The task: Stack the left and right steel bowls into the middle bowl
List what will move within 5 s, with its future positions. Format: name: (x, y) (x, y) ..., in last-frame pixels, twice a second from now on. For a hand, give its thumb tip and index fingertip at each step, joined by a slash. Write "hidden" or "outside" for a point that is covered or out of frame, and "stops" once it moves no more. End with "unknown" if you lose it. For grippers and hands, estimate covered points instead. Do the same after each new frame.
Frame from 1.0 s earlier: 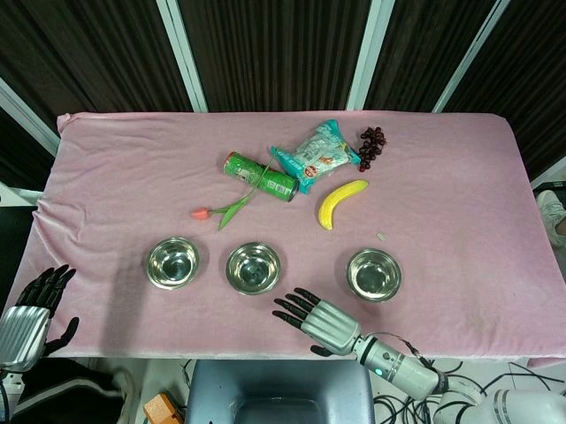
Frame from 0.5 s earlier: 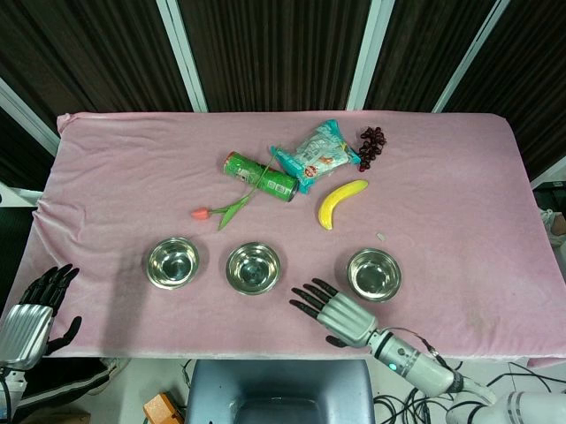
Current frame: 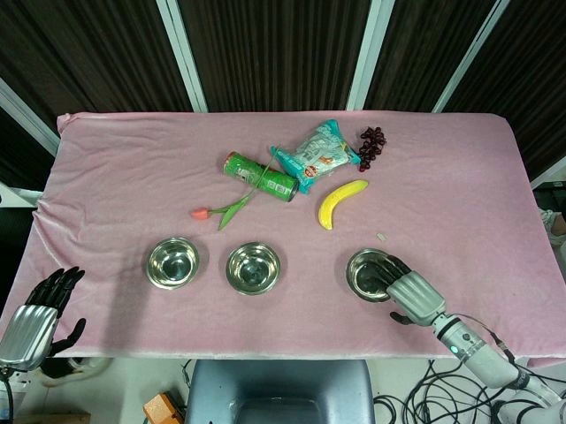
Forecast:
steel bowl: (373, 275) (373, 275) (373, 275) (362, 265) (322, 248) (263, 246) (237, 263) (251, 266) stops
left robot hand: (83, 319)/(84, 271) (85, 318)/(86, 270) (83, 319)/(83, 271) (78, 321)/(77, 272) (73, 322)/(68, 272) (69, 322)/(64, 272) (71, 323)/(66, 273) (75, 324)/(72, 274) (89, 323)/(89, 273) (149, 314)/(157, 270) (169, 299)/(178, 267)
right robot hand: (391, 314)/(366, 279) (384, 304)/(366, 279) (381, 301)/(371, 285) (371, 284)/(367, 276) (335, 260)/(332, 252) (274, 262)/(270, 253) (242, 280)/(237, 270) (267, 291)/(252, 272) (307, 313)/(275, 269) (400, 338)/(381, 284) (425, 352)/(409, 294)

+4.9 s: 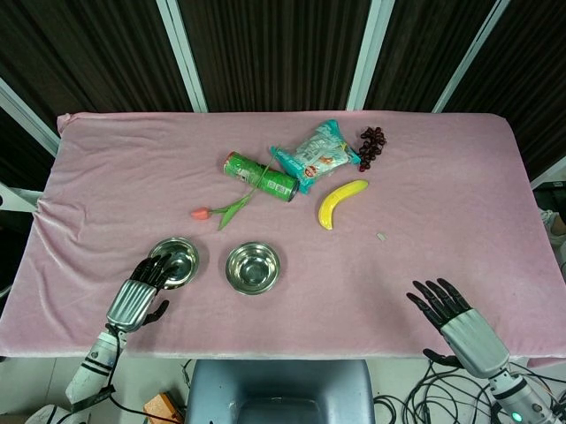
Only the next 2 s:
steel bowl: (172, 262) (172, 262) (203, 251) (243, 260) (255, 265)
left robot hand: (167, 301)/(178, 266) (175, 288)/(178, 271) (189, 274)/(189, 268) (227, 283)/(227, 277) (242, 288)/(248, 269)
right robot hand: (424, 351)/(407, 294) (431, 355)/(416, 296) (433, 355)/(421, 295) stops

